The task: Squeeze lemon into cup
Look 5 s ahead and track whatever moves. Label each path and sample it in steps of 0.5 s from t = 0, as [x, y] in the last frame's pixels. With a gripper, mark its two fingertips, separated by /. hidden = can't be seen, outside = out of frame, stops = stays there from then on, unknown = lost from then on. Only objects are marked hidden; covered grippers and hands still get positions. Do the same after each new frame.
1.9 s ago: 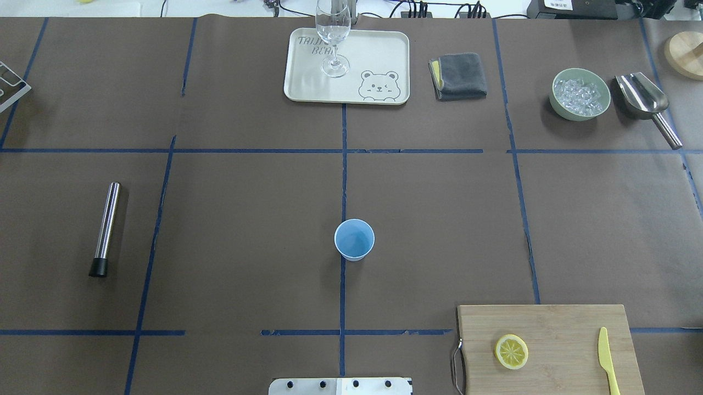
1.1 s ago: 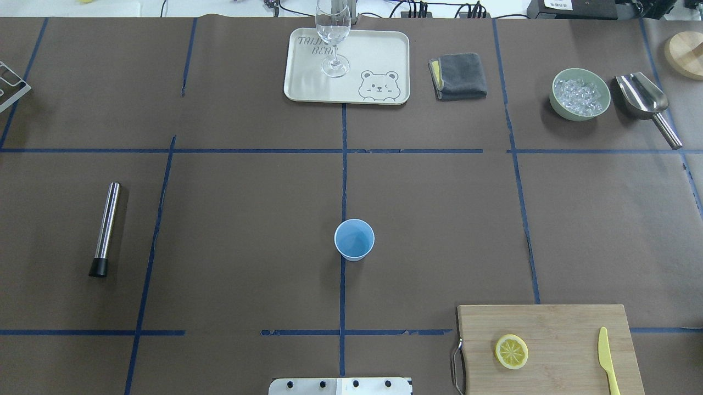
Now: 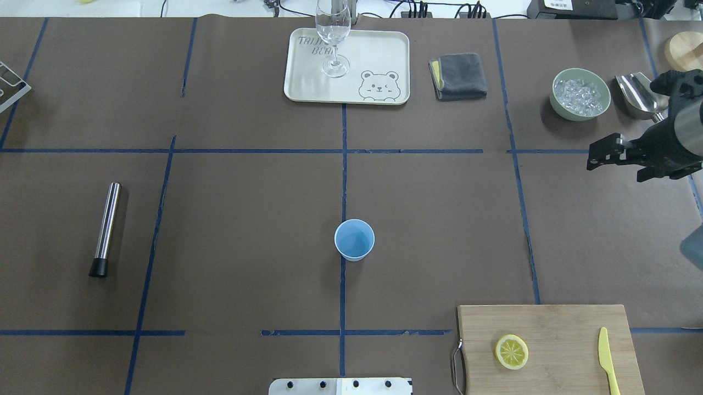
lemon slice: [512, 351] [512, 351] [512, 351] [512, 351] [512, 351] [512, 351] [512, 351] [511, 350] [511, 350] [514, 348] [521, 328]
robot's right gripper: [565, 183]/[612, 194] [504, 258]/[551, 270] [491, 314]/[538, 324] [494, 337]/[541, 345] [493, 347]/[539, 353] [483, 350]/[528, 356] [486, 348]/[532, 355] [491, 348]/[528, 354] [495, 348]/[526, 353] [502, 349]/[526, 353] [507, 342]/[529, 346]

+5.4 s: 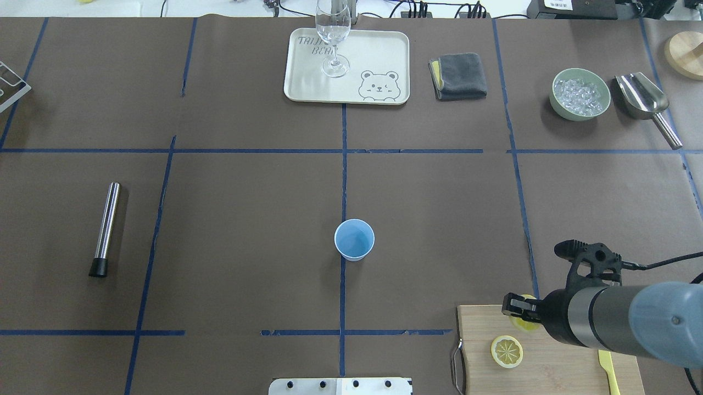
lemon slice: [526, 313] [481, 264] [398, 228] [352, 227] [352, 234] [353, 242] stops
robot's left gripper: outside outside outside outside outside outside outside outside outside [1, 156]/[51, 158] [52, 186]/[94, 191]
robot's right gripper: [506, 308]/[528, 316] [466, 256]/[489, 265] [374, 218]/[397, 227] [343, 221]/[363, 228] [344, 233]/[363, 239] [335, 229]/[370, 241] [338, 218]/[382, 233] [418, 176]/[464, 185] [521, 139]/[569, 141] [616, 130]/[661, 130] [674, 120]/outside

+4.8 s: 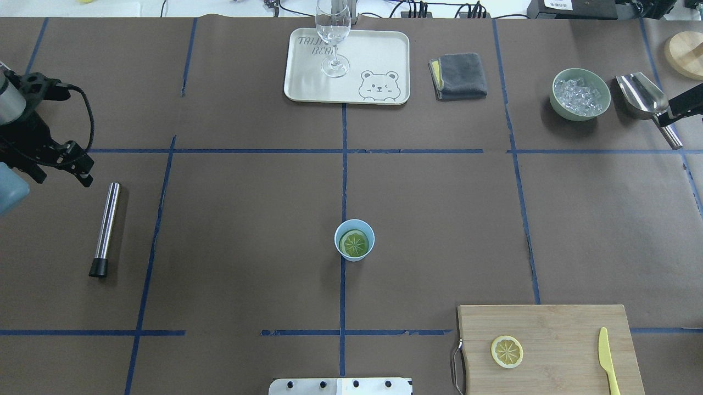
robot's left gripper: [43, 179]/[86, 183] [61, 195]/[102, 200] [77, 204]/[116, 210] [77, 207]/[116, 212] [78, 210]/[117, 214] [80, 208]/[120, 213] [83, 207]/[122, 211] [82, 206]/[122, 211] [82, 206]/[124, 208] [92, 206]/[133, 207] [85, 203]/[127, 206]
robot's right gripper: [663, 123]/outside [687, 114]/outside [694, 110]/outside [694, 110]/outside [694, 109]/outside [693, 108]/outside [693, 107]/outside [693, 106]/outside [694, 105]/outside [694, 105]/outside [694, 99]/outside

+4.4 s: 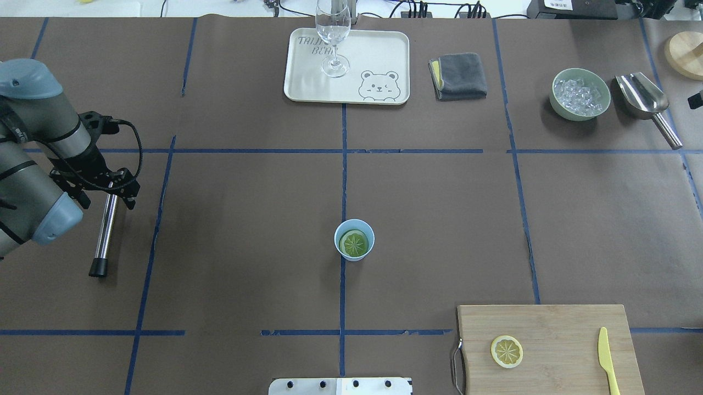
steel muddler with black tip: [105, 230] [105, 230] [105, 230] [105, 230] [105, 230] [104, 231] [100, 231] [116, 215] [164, 174] [212, 133] [257, 114]
robot's left gripper: [91, 205]/[133, 207] [86, 204]/[128, 206] [83, 201]/[124, 205] [81, 201]/[122, 206] [81, 203]/[120, 208] [87, 209]/[115, 212] [93, 211]/[111, 212] [101, 203]/[114, 205] [142, 162]/[154, 165] [191, 99]/[203, 104] [259, 87]/[272, 91]
robot's right gripper: [693, 105]/outside [693, 100]/outside [695, 96]/outside [696, 95]/outside [697, 95]/outside [697, 95]/outside [699, 94]/outside [702, 92]/outside outside outside outside

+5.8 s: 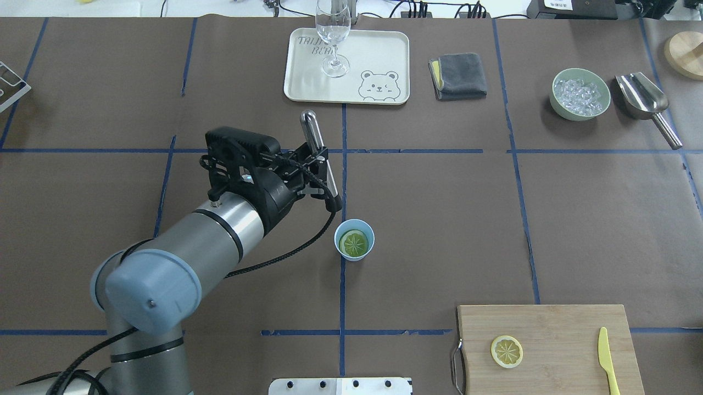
steel muddler with black tip: [321, 160] [345, 190] [349, 202] [349, 209] [348, 202] [346, 177] [302, 137] [212, 126] [147, 147] [121, 179] [96, 209]
robot's left gripper: [311, 148]/[325, 151] [336, 177]/[350, 181] [341, 189]/[355, 193] [341, 197]/[354, 201] [342, 200]/[354, 204] [342, 172]/[355, 176] [303, 114]/[315, 119] [211, 104]/[223, 108] [120, 133]/[133, 135] [78, 172]/[91, 175] [94, 187]/[107, 189]

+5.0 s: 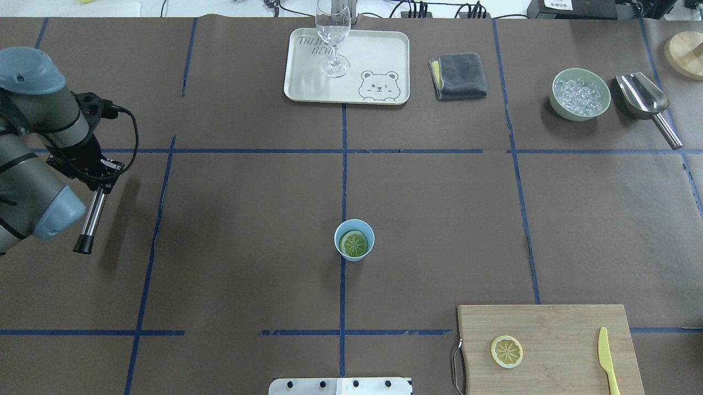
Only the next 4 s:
robot's left gripper: [94, 187]/[107, 189] [91, 190]/[110, 193] [66, 168]/[109, 174] outside/[22, 113] outside outside outside stops

